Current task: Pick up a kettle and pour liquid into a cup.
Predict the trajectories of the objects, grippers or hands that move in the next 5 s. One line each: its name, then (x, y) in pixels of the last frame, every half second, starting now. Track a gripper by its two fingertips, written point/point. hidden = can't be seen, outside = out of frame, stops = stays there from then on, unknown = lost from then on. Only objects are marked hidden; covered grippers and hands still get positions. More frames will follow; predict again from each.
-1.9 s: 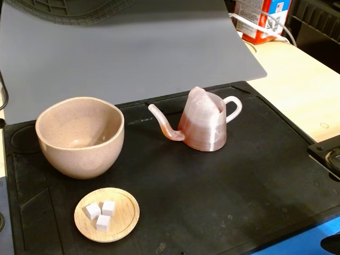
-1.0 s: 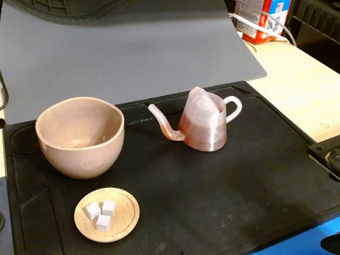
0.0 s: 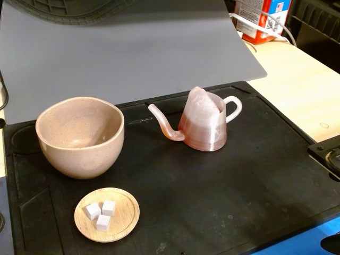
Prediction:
gripper: outside (333, 220)/(333, 220) (297, 129)/(285, 130) (273, 112)/(253, 120) (261, 108)/(241, 117) (245, 99)/(226, 108) (233, 100)/(214, 110) (233, 93)/(215, 102) (232, 95)/(214, 104) (231, 91)/(213, 100) (227, 92)/(210, 103)

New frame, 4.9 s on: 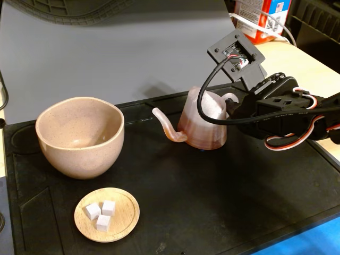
translucent pink kettle: (200, 121) (198, 121) (182, 89) (170, 75) (170, 78) (172, 71) (172, 65) (170, 62) (178, 80) (193, 115) (192, 122)
gripper: (227, 93)/(210, 102) (228, 92)/(227, 93) (228, 54)/(227, 55) (197, 42)/(196, 43) (195, 25)/(194, 26) (189, 10)/(188, 12) (178, 11)/(178, 13) (175, 12)/(174, 14) (208, 59)/(207, 60) (216, 85)/(216, 86) (216, 85)/(210, 92)

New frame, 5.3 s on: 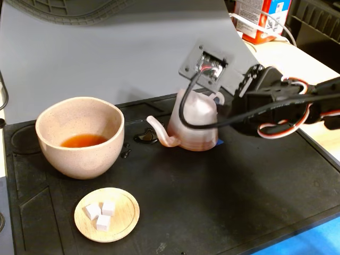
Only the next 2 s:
gripper: (212, 93)/(202, 105) (261, 81)/(258, 84) (327, 71)/(327, 71) (327, 185)/(327, 185) outside

